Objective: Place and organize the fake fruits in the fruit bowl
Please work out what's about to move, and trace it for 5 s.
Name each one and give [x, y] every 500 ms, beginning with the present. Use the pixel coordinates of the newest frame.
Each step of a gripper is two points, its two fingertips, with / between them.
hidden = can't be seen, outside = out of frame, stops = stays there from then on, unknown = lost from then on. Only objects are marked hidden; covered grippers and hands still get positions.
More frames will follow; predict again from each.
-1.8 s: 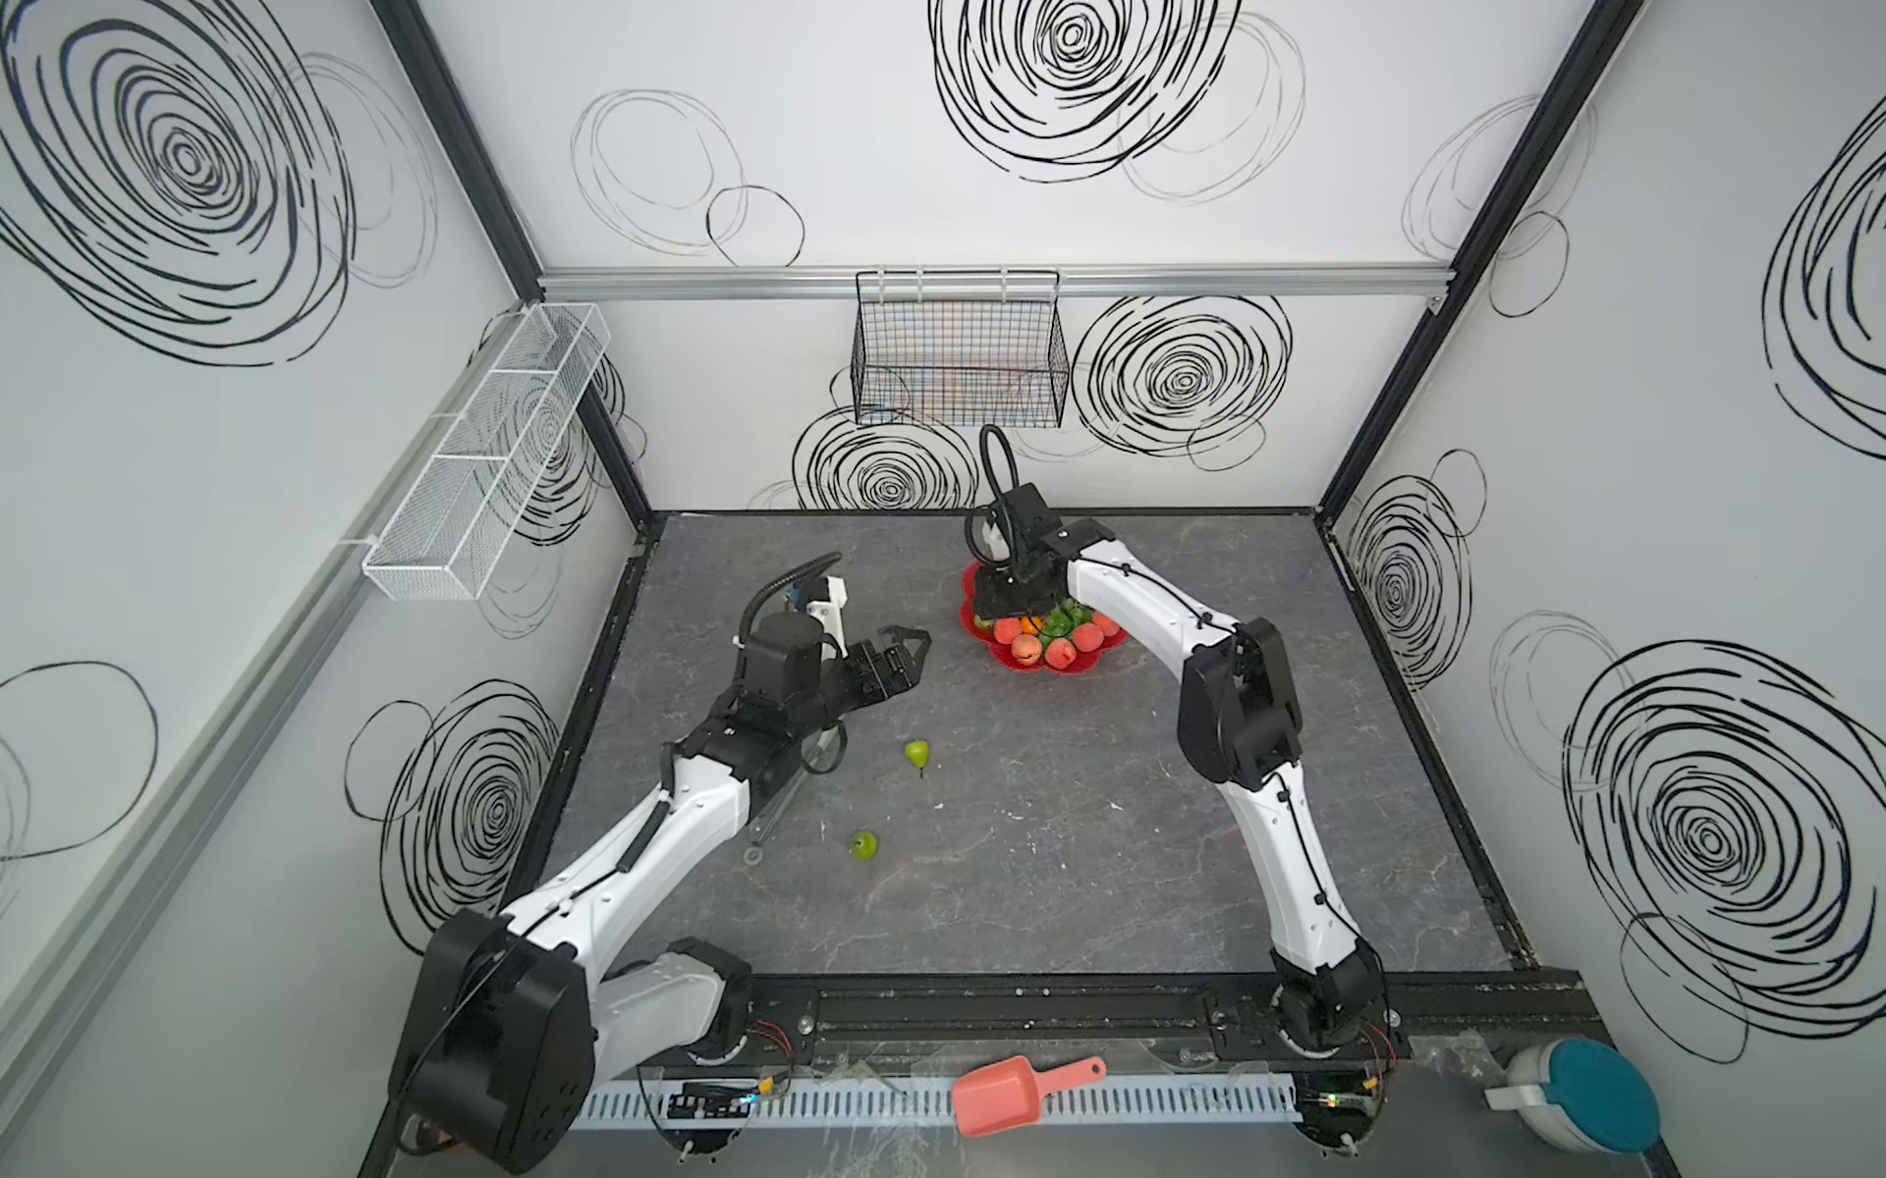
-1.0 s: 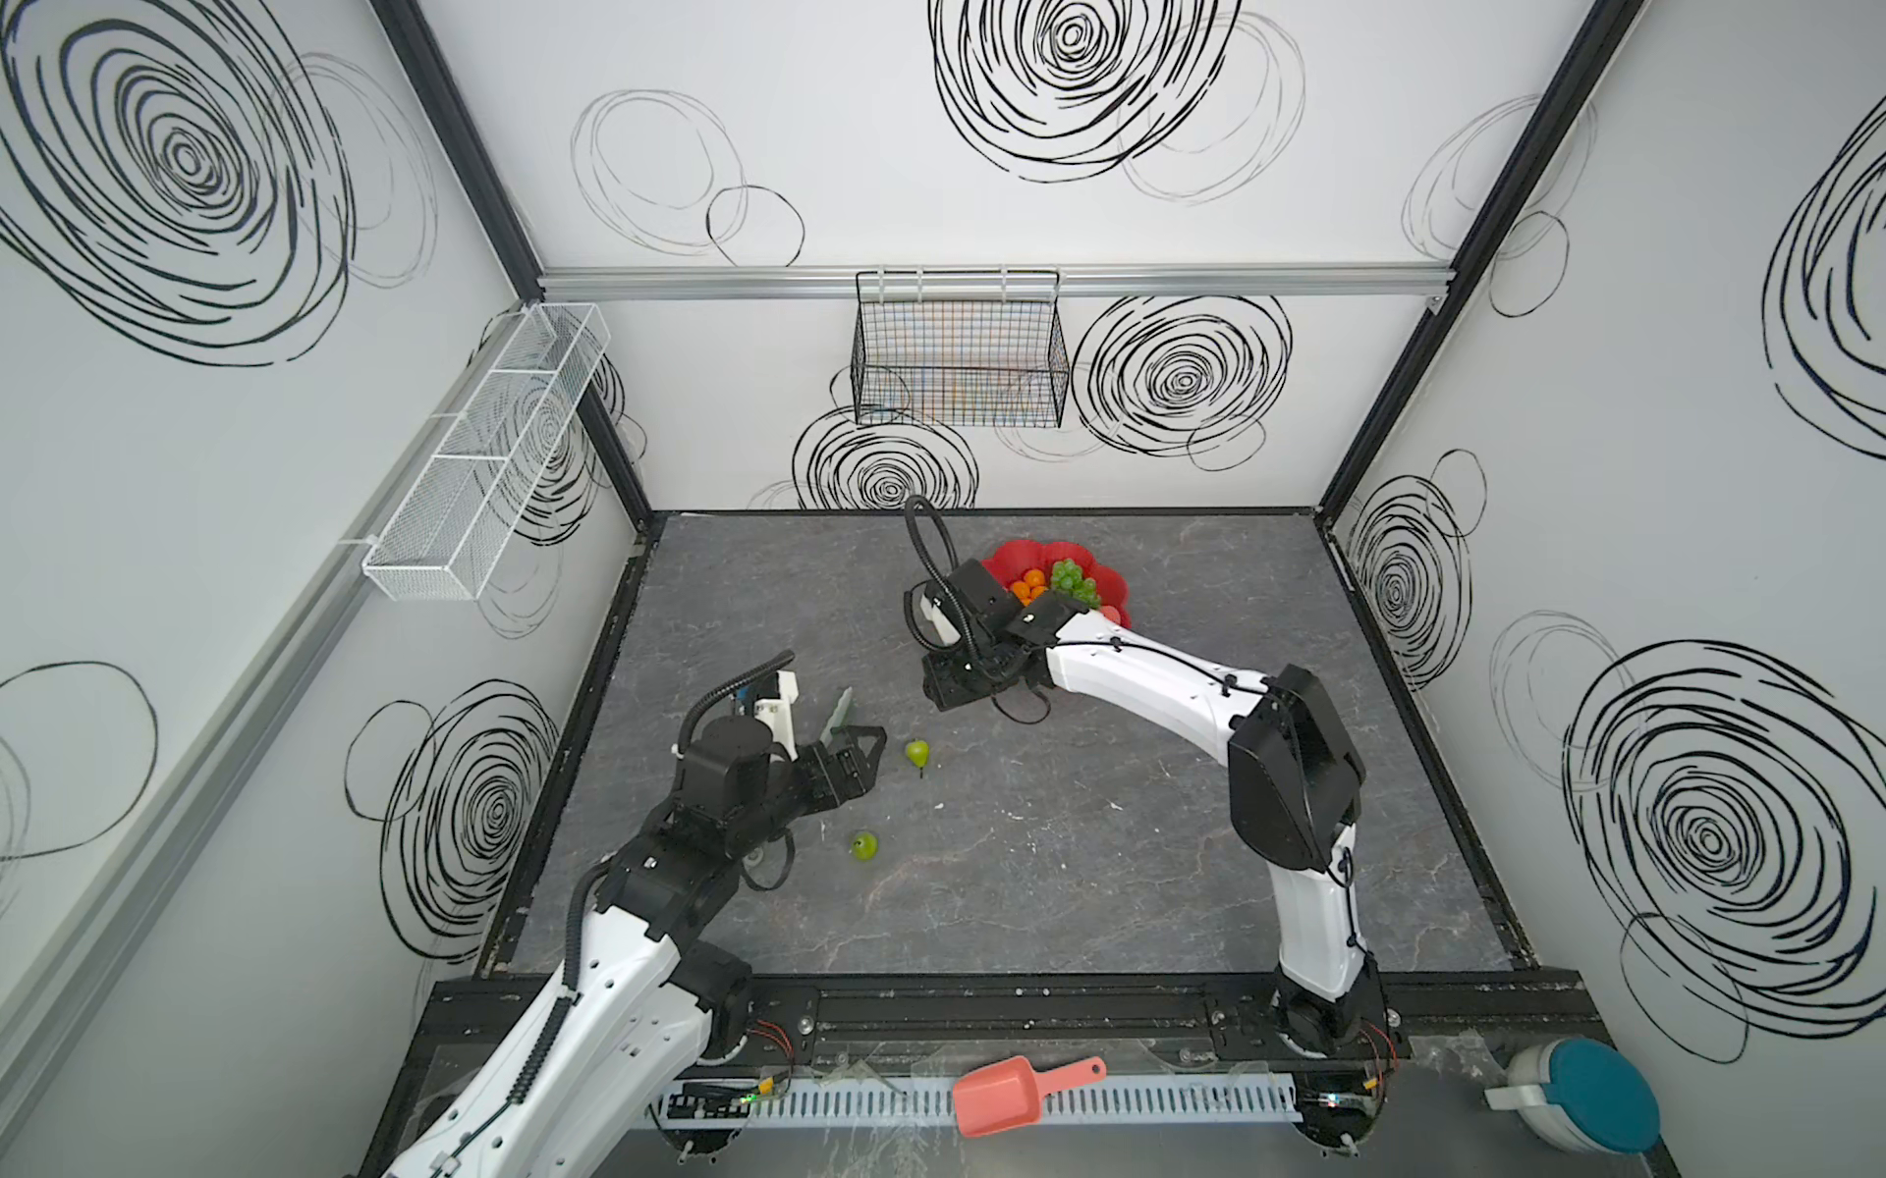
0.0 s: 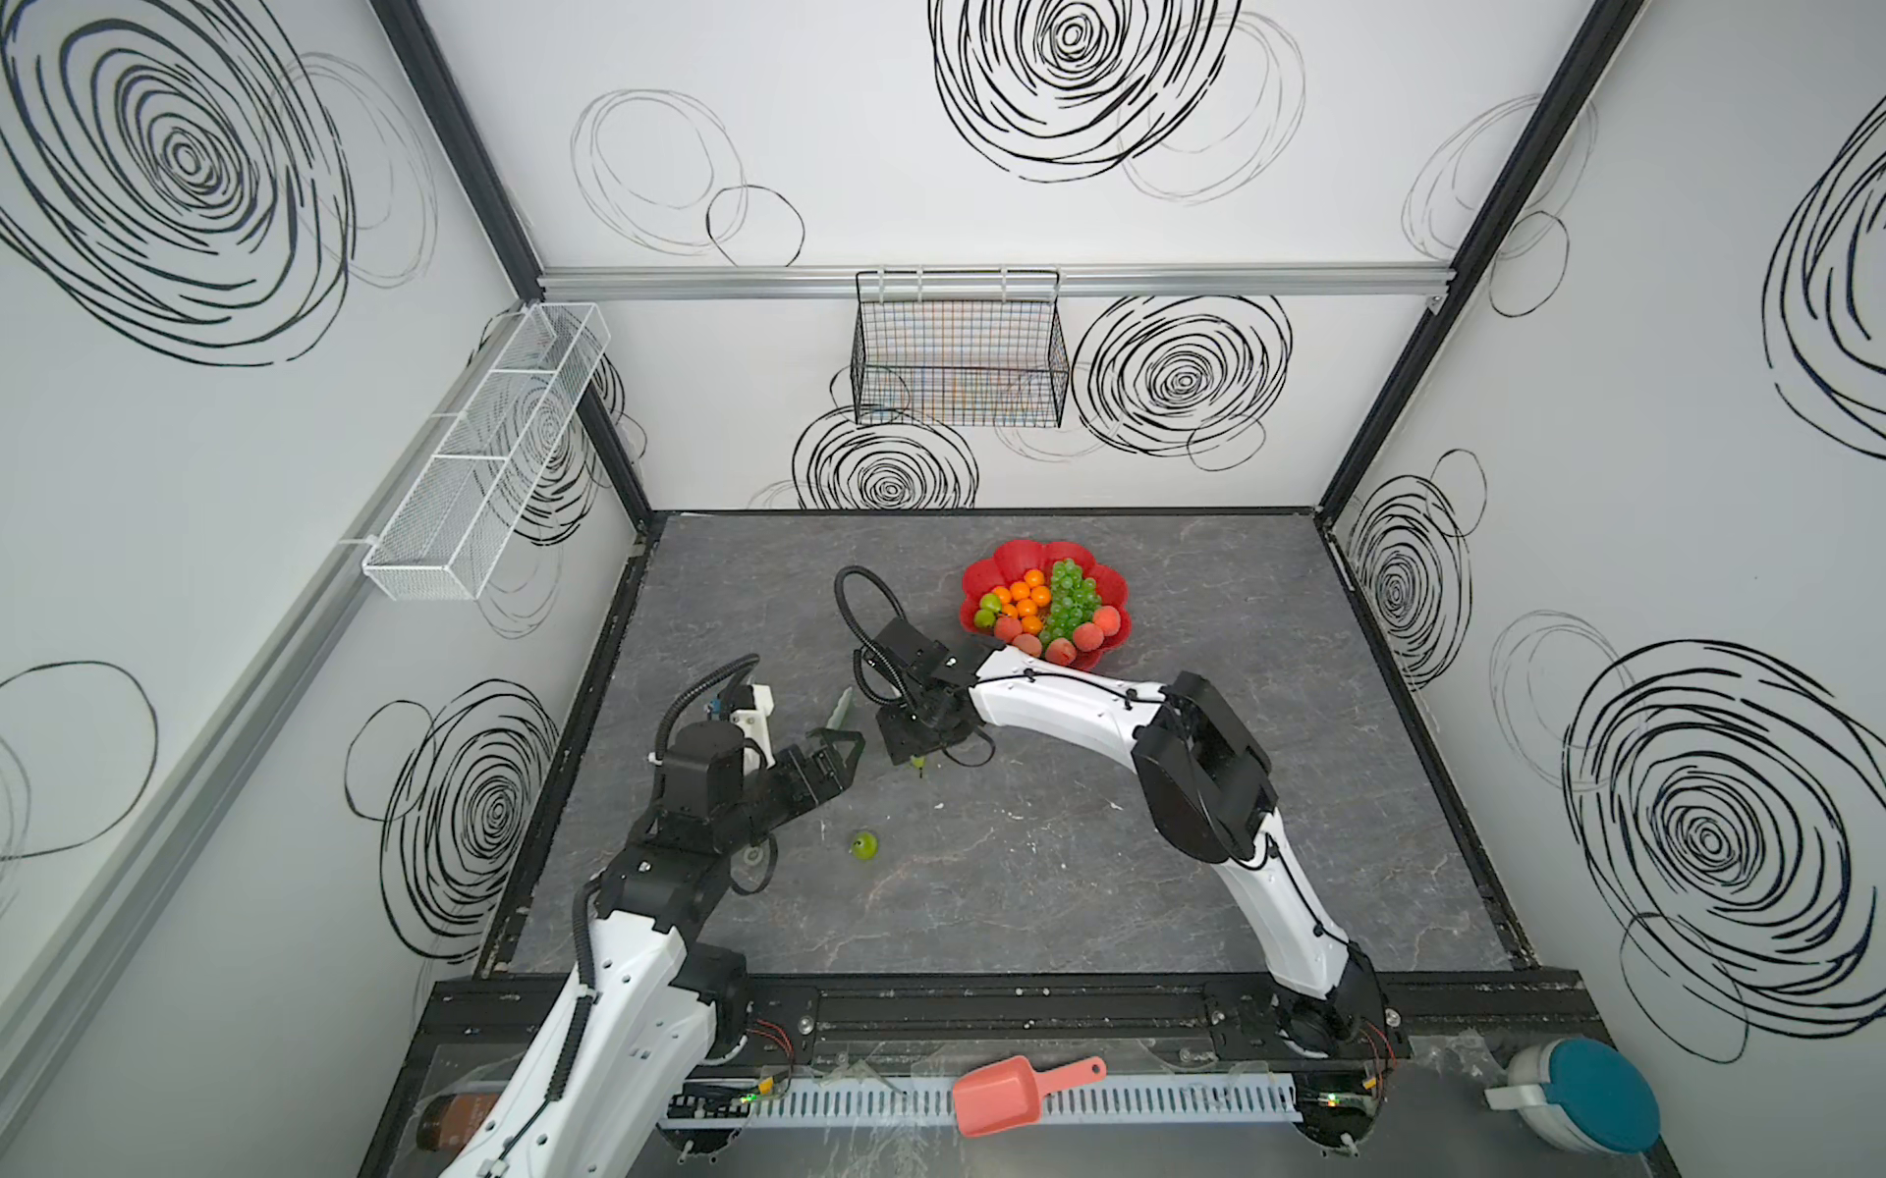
small green pear: [916, 754] hidden hidden hidden hidden hidden hidden hidden hidden hidden [993, 577]
left gripper: [822, 730]/[863, 739] [822, 730]/[863, 739] [822, 730]/[866, 739] [822, 730]/[866, 739] [824, 728]/[868, 739] [865, 711]/[907, 723] [906, 652]/[942, 667] [919, 626]/[954, 640] [927, 609]/[960, 623] [934, 592]/[967, 607] [934, 592]/[967, 607]
right gripper: [899, 763]/[916, 742] [902, 766]/[919, 745] [905, 766]/[919, 748] [905, 766]/[919, 748] [905, 762]/[917, 744] [950, 703]/[950, 685] [1008, 623]/[1007, 605] [1014, 597]/[1014, 579] [1008, 584]/[1006, 566] [1002, 571]/[999, 554] [989, 576]/[987, 558]

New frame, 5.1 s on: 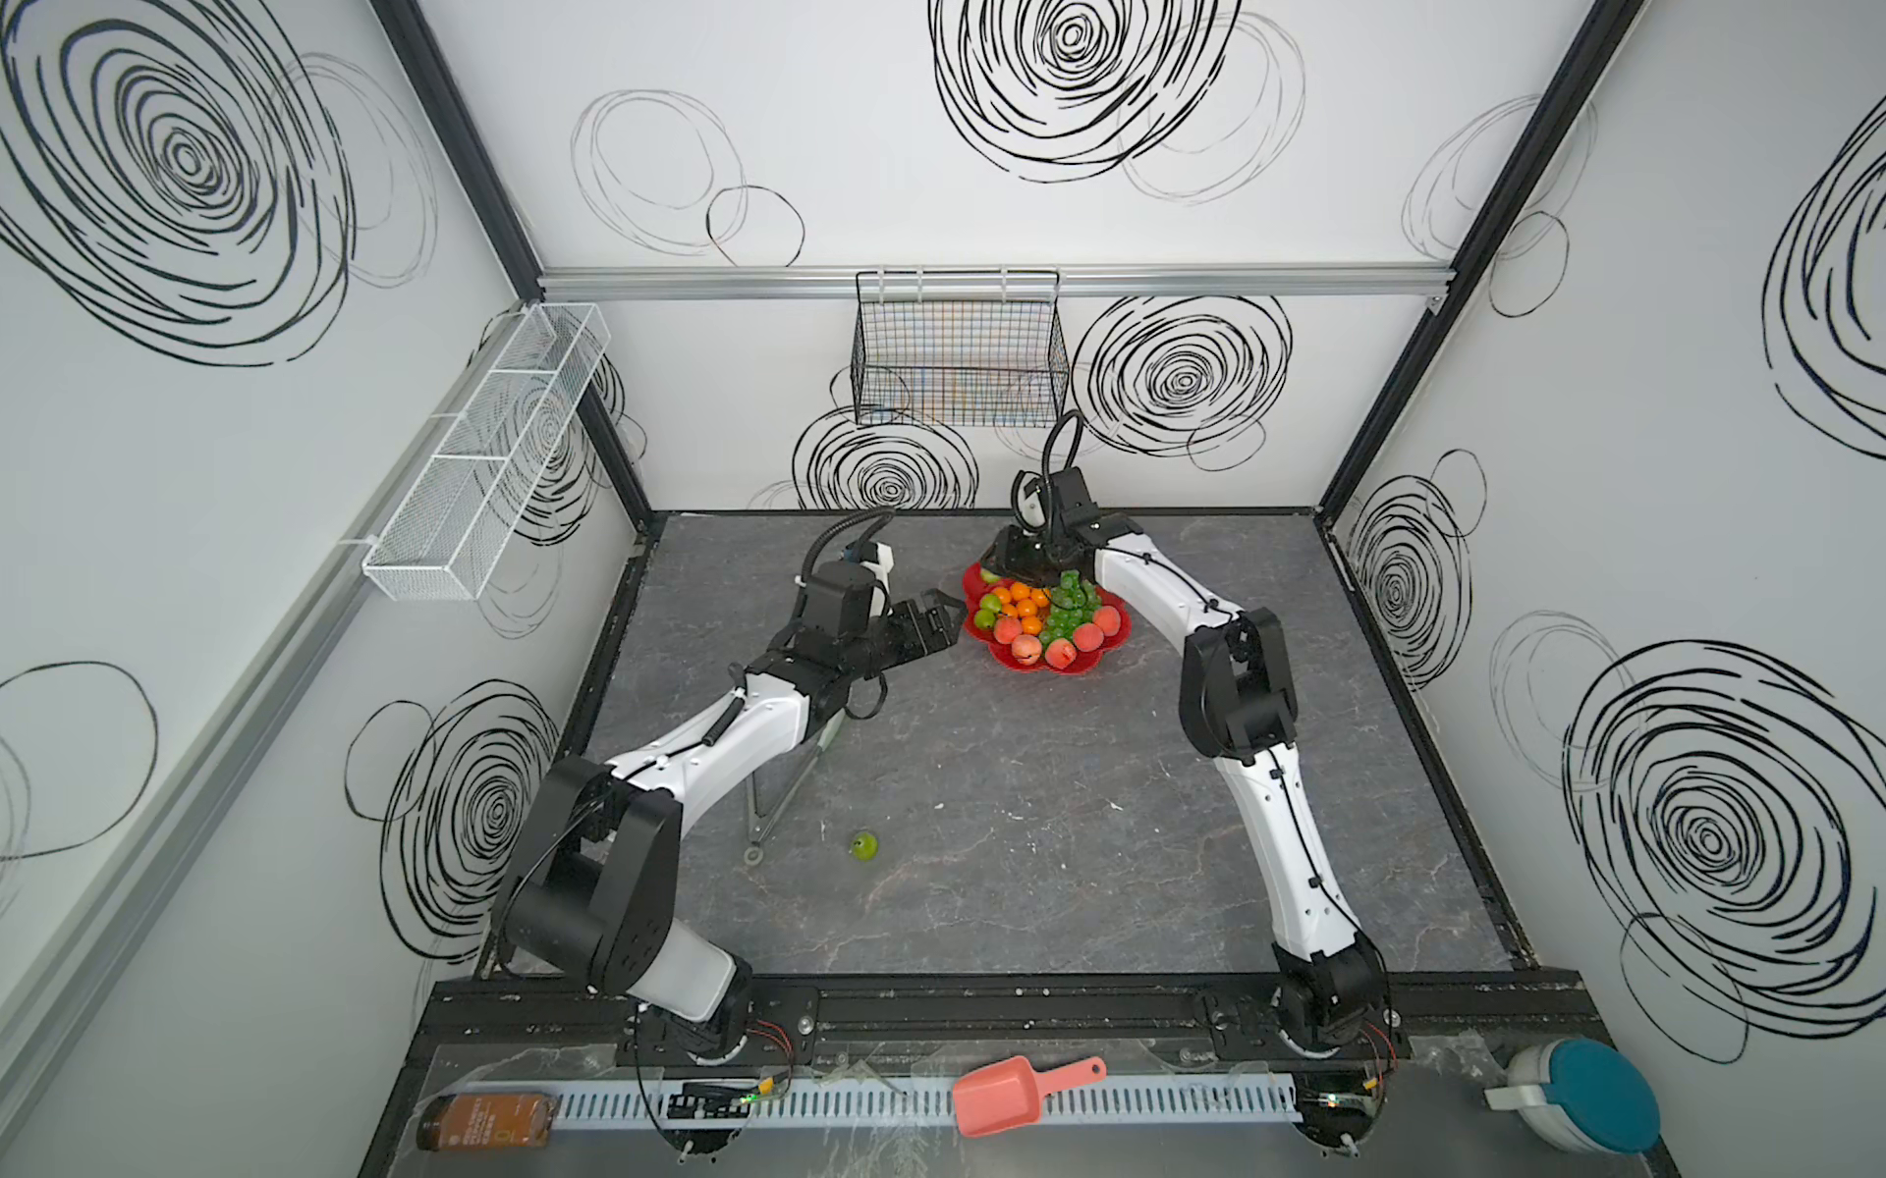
left gripper: [934, 592]/[967, 607] [931, 592]/[964, 607] [882, 661]/[919, 670] [833, 722]/[874, 728] [784, 752]/[825, 763] [773, 751]/[814, 763] [767, 751]/[808, 763] [757, 752]/[797, 769] stops
right gripper: [987, 577]/[984, 560] [987, 565]/[978, 545] [963, 616]/[954, 592] [934, 689]/[923, 661] [890, 849]/[870, 817] [879, 872]/[856, 837] [873, 872]/[852, 839] stops

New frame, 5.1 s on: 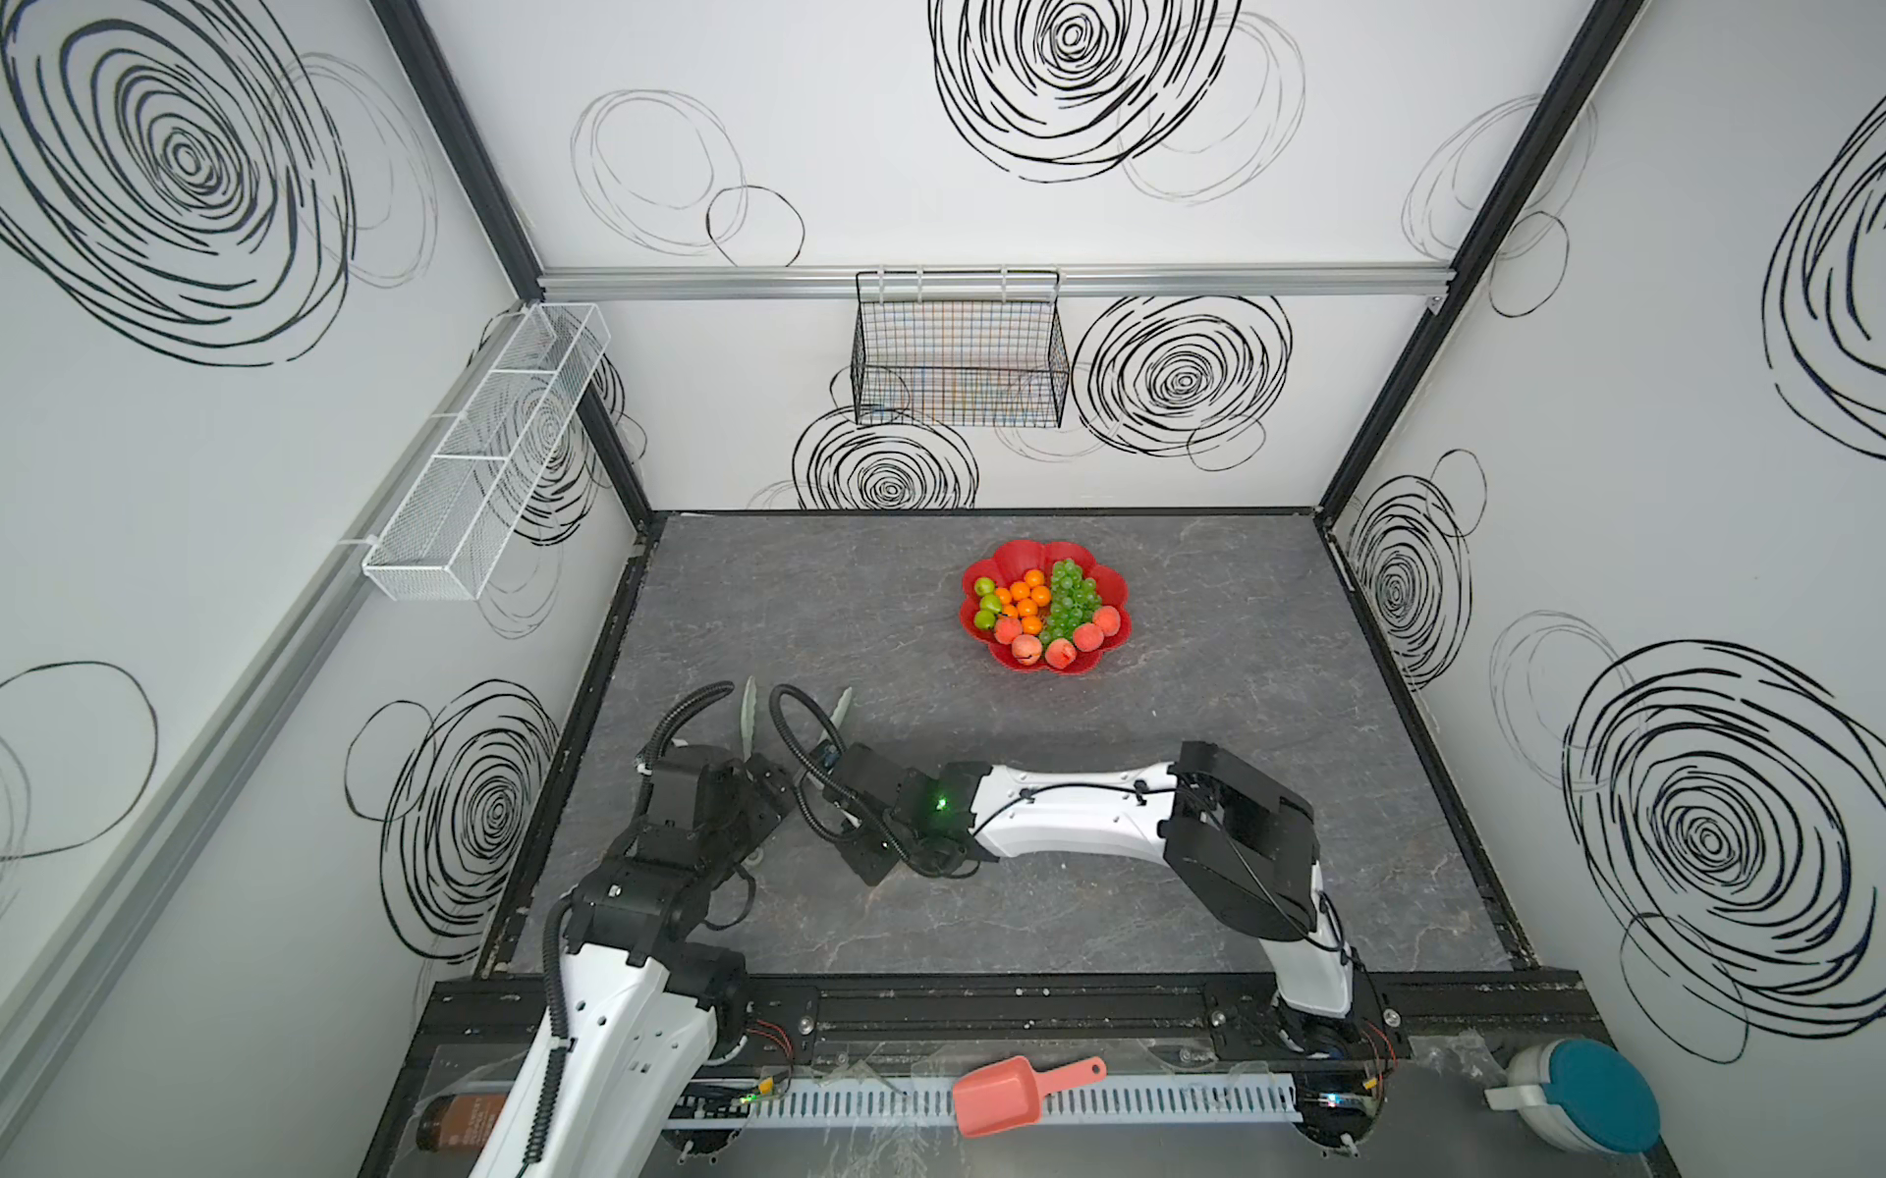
small green pear: hidden hidden [929, 719] [1008, 630] [1002, 604] [1002, 604] [1006, 574] stops
left gripper: [754, 754]/[793, 772] [778, 742]/[819, 757] [845, 697]/[884, 713] [916, 642]/[952, 660] [922, 613]/[958, 627] [925, 613]/[961, 627] [934, 602]/[966, 618] [941, 595]/[971, 613] [942, 598]/[972, 615] [940, 607]/[972, 621] [875, 671]/[916, 663]
right gripper: [866, 875]/[852, 854] [878, 839]/[866, 819] [940, 733]/[932, 709] [1020, 639]/[1017, 618] [1011, 607]/[1008, 589] [1011, 607]/[1008, 589] [1014, 579]/[1012, 560] [1019, 562]/[1016, 541] [1025, 558]/[1020, 535] [1031, 548]/[1023, 524] [1123, 624]/[1123, 583]

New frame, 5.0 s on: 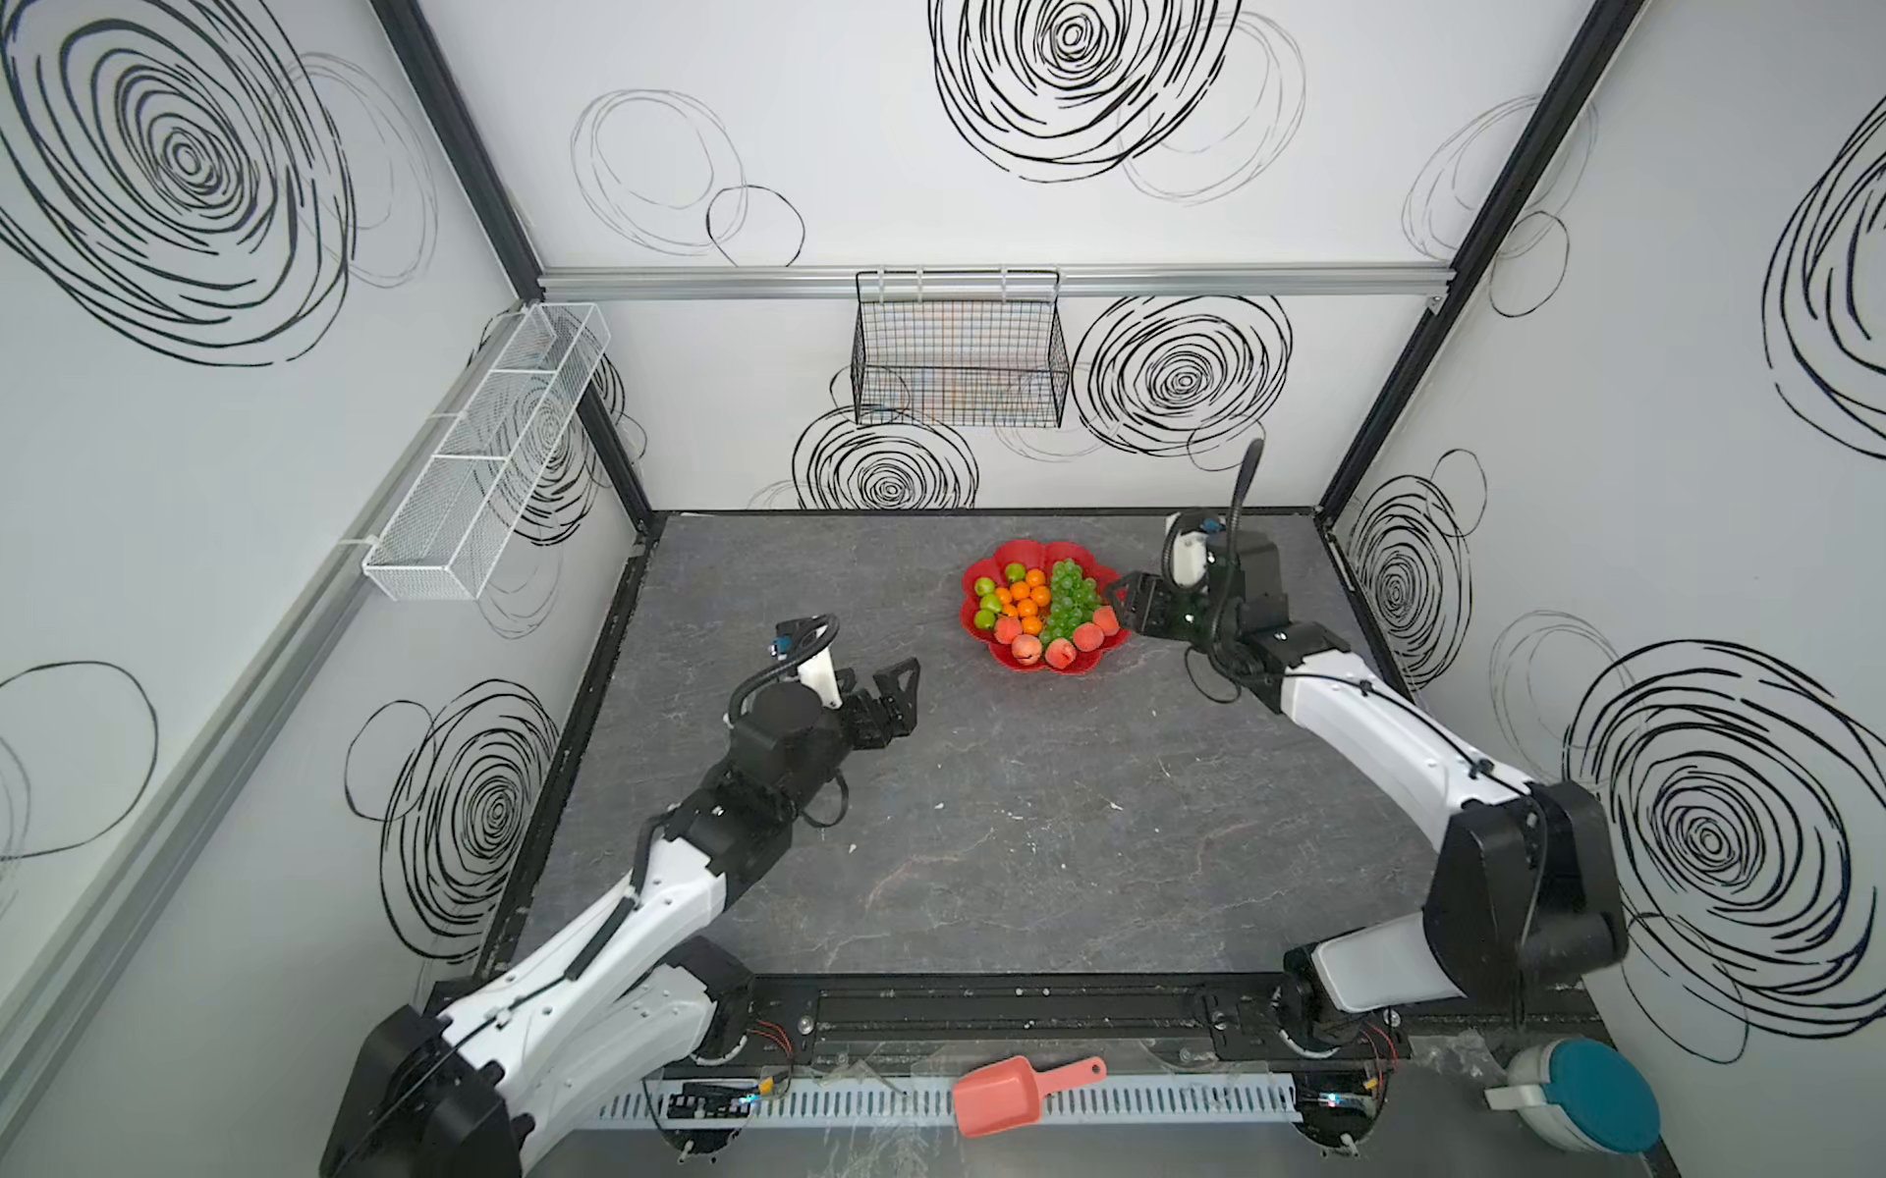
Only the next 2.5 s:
left gripper: [875, 671]/[916, 663] [757, 704]/[822, 689] [725, 701]/[798, 699] [720, 684]/[796, 683] [724, 669]/[805, 666] [718, 666]/[800, 660]
right gripper: [1123, 624]/[1123, 583] [1211, 674]/[1226, 630] [1233, 733]/[1258, 684] [1234, 736]/[1257, 685] [1225, 726]/[1243, 674] [1218, 717]/[1236, 664]

